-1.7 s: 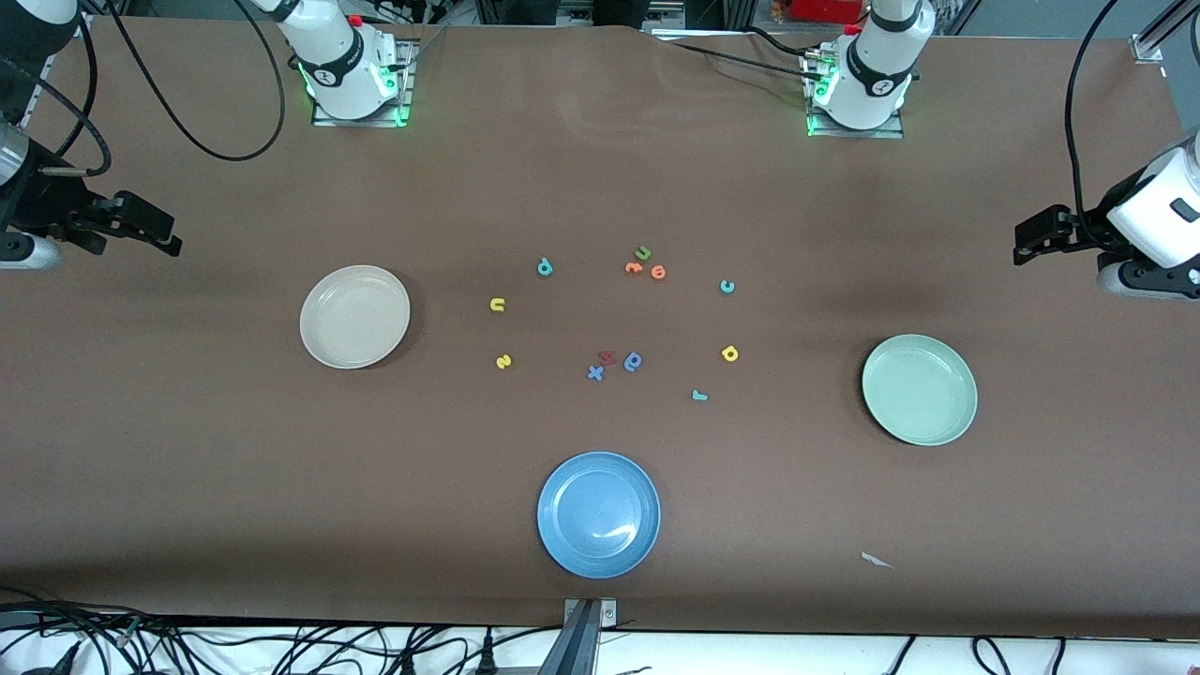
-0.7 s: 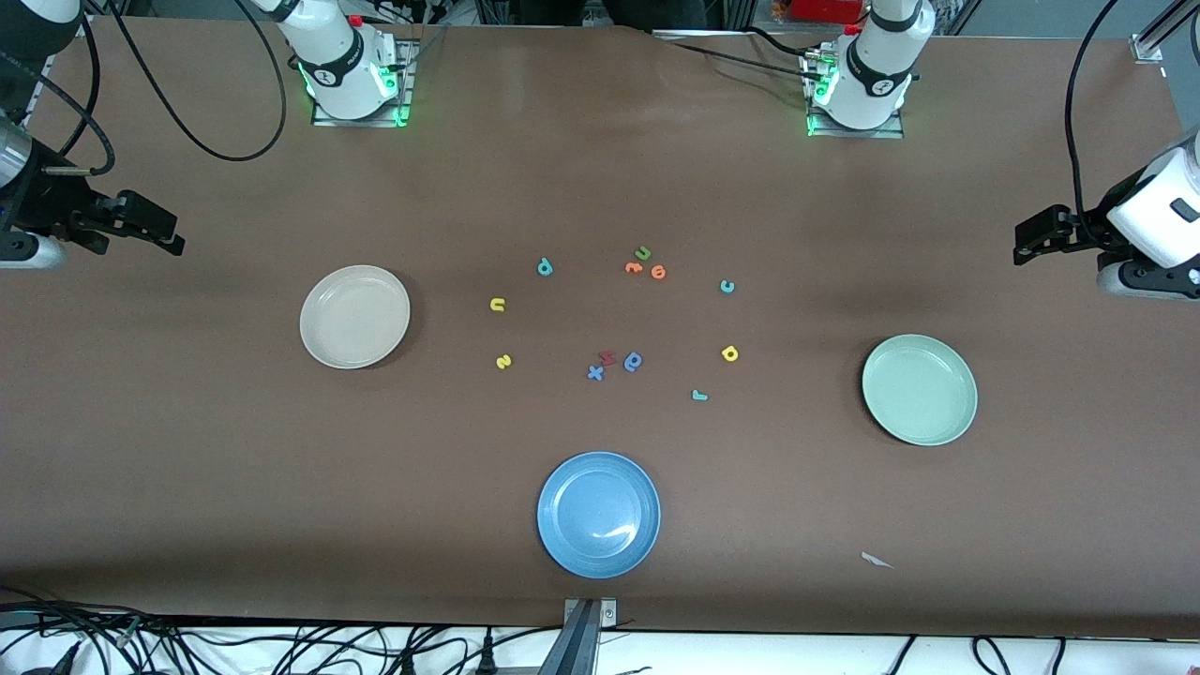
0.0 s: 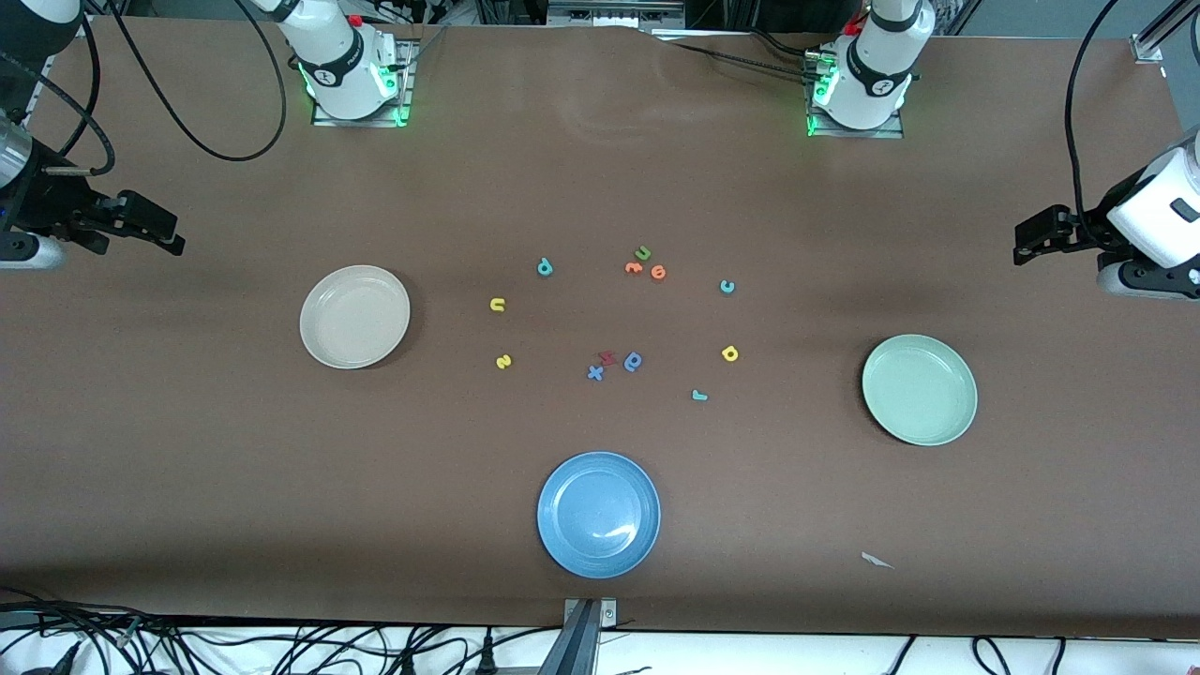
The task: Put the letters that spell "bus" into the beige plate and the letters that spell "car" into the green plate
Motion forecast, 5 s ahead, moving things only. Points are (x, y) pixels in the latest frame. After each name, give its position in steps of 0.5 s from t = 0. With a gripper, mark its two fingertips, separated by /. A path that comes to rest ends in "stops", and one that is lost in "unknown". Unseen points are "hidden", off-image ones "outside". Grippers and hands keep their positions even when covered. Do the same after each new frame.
robot's right gripper: (110, 248)/(179, 249) (110, 248)/(179, 249) (110, 248)/(179, 249) (111, 247)/(180, 247) (112, 246)/(181, 246) (112, 245)/(181, 246) (112, 245)/(181, 246) (112, 245)/(181, 246) (112, 244)/(181, 245) (126, 244)/(193, 244) (218, 293)/(281, 297)

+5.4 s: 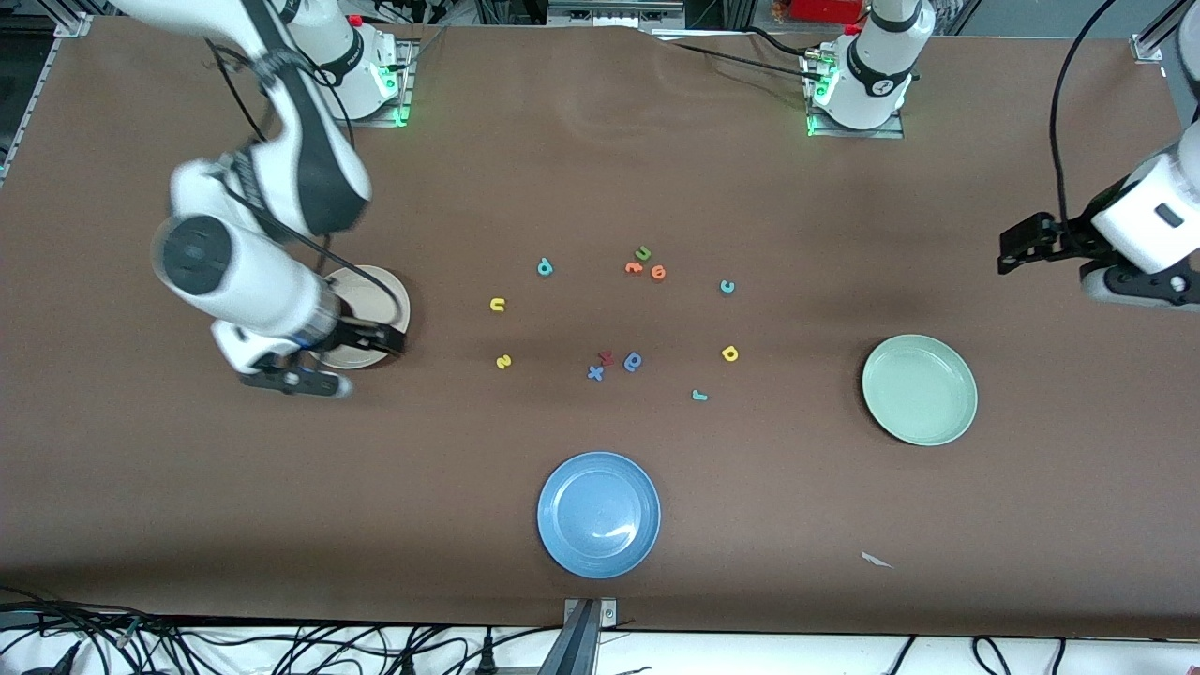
yellow letter s: (503, 360) (503, 360) (503, 360) hidden hidden hidden hidden hidden hidden (375, 311) (375, 311)
robot's left gripper: (1003, 265)/(1079, 274) (920, 300)/(987, 311) (805, 314)/(864, 321) (743, 328)/(798, 329) (710, 354)/(759, 353) (706, 356)/(751, 355) (712, 350)/(750, 350) (714, 351)/(743, 351) (716, 353)/(739, 353) (719, 353)/(735, 353) (726, 351)/(742, 351)
robot's right gripper: (332, 341)/(389, 348) (441, 356)/(489, 372) (481, 351)/(516, 367) (485, 355)/(511, 366) (475, 374)/(487, 379) (379, 356)/(393, 361) (353, 307)/(370, 314) (386, 297)/(426, 321) (476, 295)/(503, 326) (491, 290)/(510, 318) (492, 302)/(503, 318)

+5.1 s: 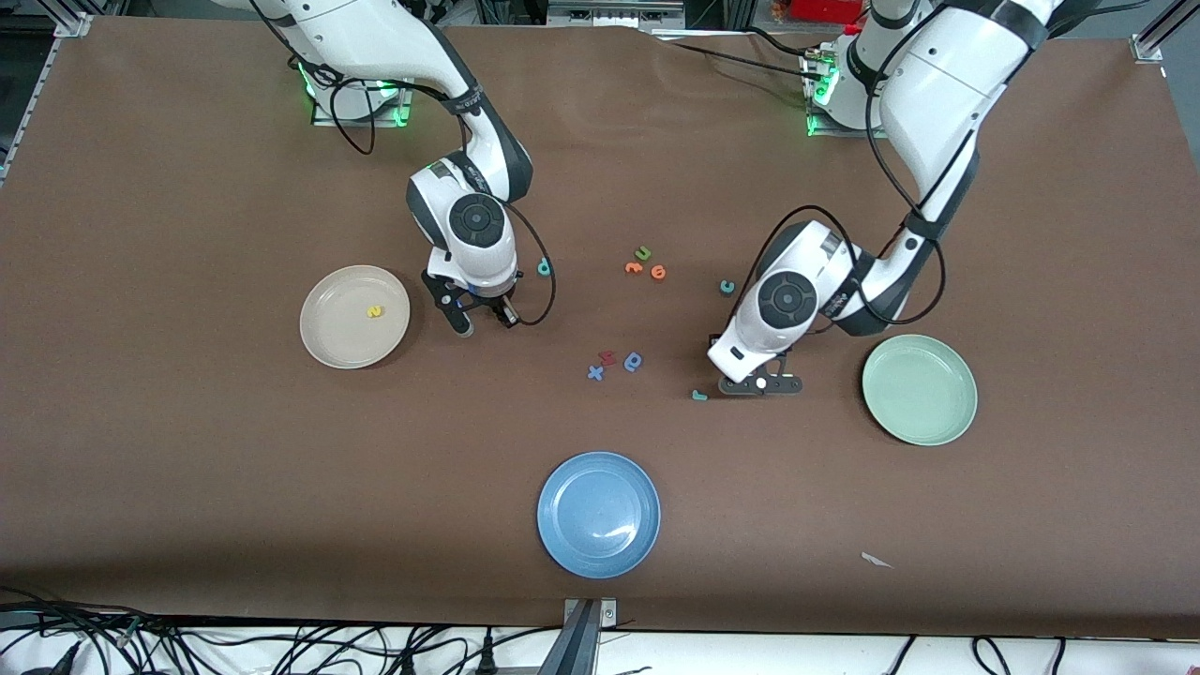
robot's left gripper: (734, 352)/(750, 352) (816, 377)/(833, 379) (896, 384)/(913, 389) (875, 378)/(913, 395) (773, 347)/(820, 362) (735, 305)/(781, 317) (711, 287)/(754, 296) (711, 284)/(746, 292) (713, 286)/(739, 292) stops
robot's right gripper: (493, 305)/(501, 317) (469, 317)/(477, 329) (364, 308)/(375, 319) (331, 295)/(352, 311) (403, 270)/(440, 304) (498, 252)/(526, 290) (529, 252)/(550, 288) (541, 261)/(554, 282) (537, 268)/(546, 281) (438, 277)/(450, 290) (364, 299)/(379, 311)

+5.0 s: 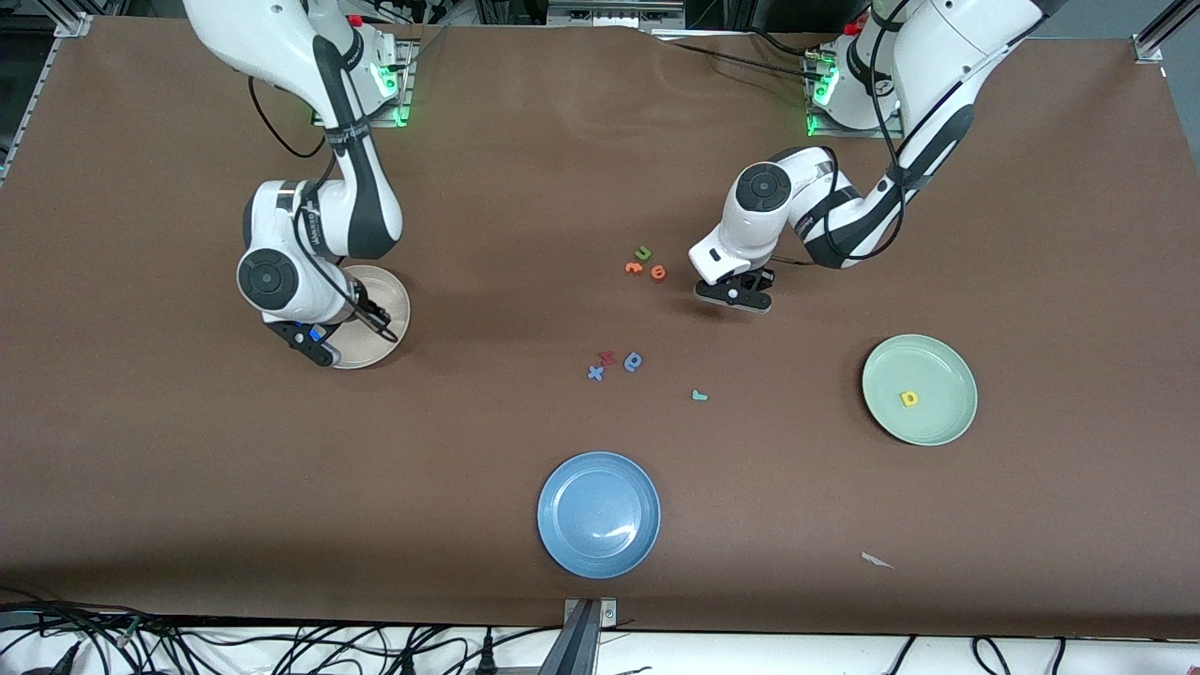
robot's left gripper: (721, 288)/(735, 291) (745, 307)/(759, 310) (834, 354)/(849, 359) (898, 382)/(913, 389) (853, 393)/(901, 411) (737, 378)/(788, 385) (688, 386)/(736, 387) (685, 397)/(729, 397) (682, 393)/(717, 393) stops
robot's right gripper: (362, 300)/(378, 312) (325, 304)/(367, 334) (278, 294)/(332, 317) (269, 278)/(329, 295) (214, 304)/(276, 315) (146, 212)/(215, 223) (143, 241)/(213, 247) stops

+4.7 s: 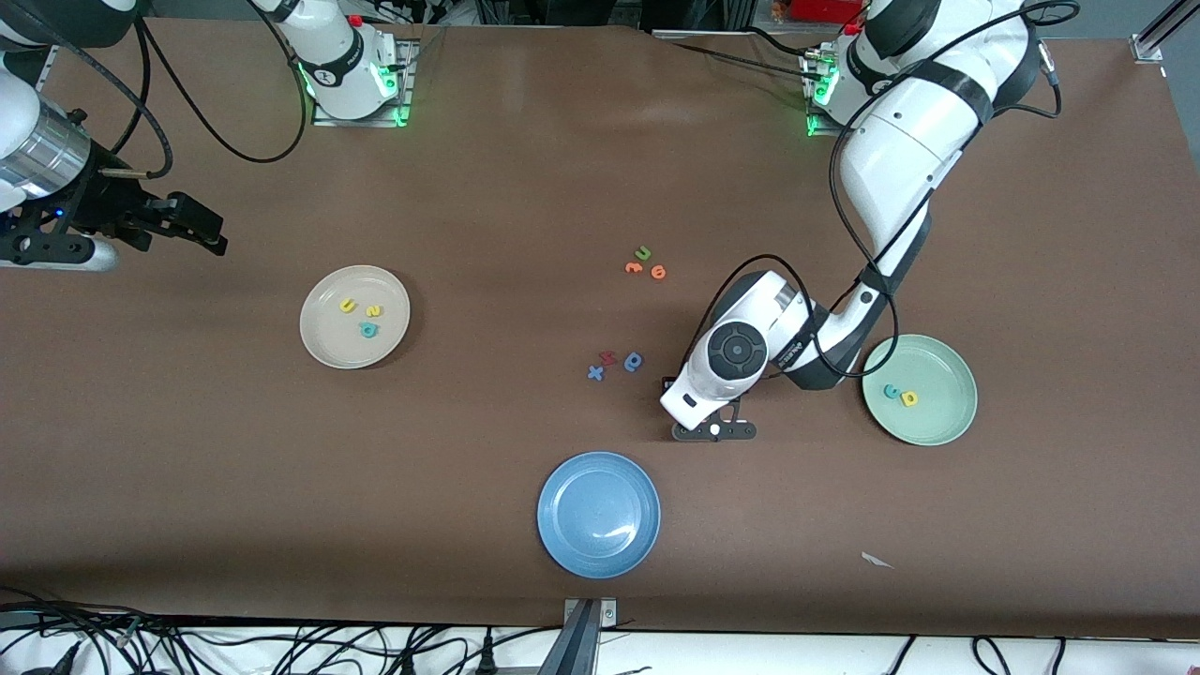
robot's left gripper: (682, 392)/(711, 392) (685, 393)/(708, 393) (688, 393)/(704, 393) (689, 394)/(704, 394) (757, 410)/(773, 411) (862, 405)/(877, 411) (920, 393)/(941, 404) (926, 389)/(977, 410) (948, 377)/(1004, 393) (999, 289)/(1068, 303) (1034, 214)/(1109, 228)

